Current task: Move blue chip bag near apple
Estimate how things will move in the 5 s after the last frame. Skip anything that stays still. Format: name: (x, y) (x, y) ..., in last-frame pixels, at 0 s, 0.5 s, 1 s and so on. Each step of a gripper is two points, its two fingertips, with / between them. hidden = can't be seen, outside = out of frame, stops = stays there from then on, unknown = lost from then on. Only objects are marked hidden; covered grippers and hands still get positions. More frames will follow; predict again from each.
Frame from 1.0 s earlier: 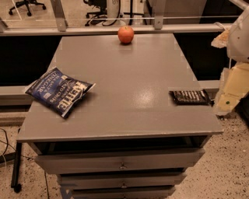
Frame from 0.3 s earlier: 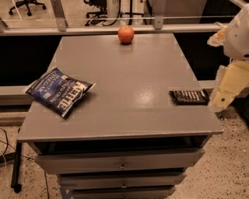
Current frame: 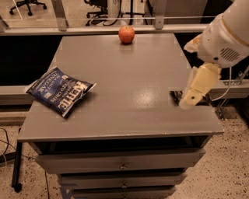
blue chip bag: (59, 92) (59, 92) (59, 92) (59, 92) (59, 92) (59, 92) (63, 86) (70, 79) (77, 71) (93, 64) (108, 56)
robot gripper: (184, 106)/(186, 48) (128, 96)/(138, 48) (108, 92)/(121, 47) (100, 93)/(115, 49) (83, 102)/(100, 60) (68, 103)/(83, 70) (67, 95)/(79, 71) (73, 83)/(80, 68) (79, 71)/(82, 65) (93, 64)/(96, 59) (107, 58)/(110, 52)

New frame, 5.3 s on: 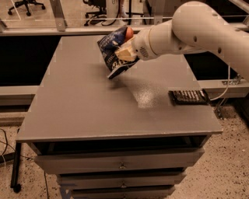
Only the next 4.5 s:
blue chip bag: (118, 52) (139, 40) (151, 32) (155, 29) (153, 30) (151, 32) (149, 34) (147, 35) stops
robot gripper: (116, 53)/(119, 48) (138, 42)/(141, 38) (149, 34)/(152, 30) (153, 30)/(155, 27) (151, 31)/(153, 28) (149, 32)/(151, 29) (143, 35)/(147, 28) (135, 38)/(143, 26) (142, 38)/(152, 25) (156, 37)/(166, 25)

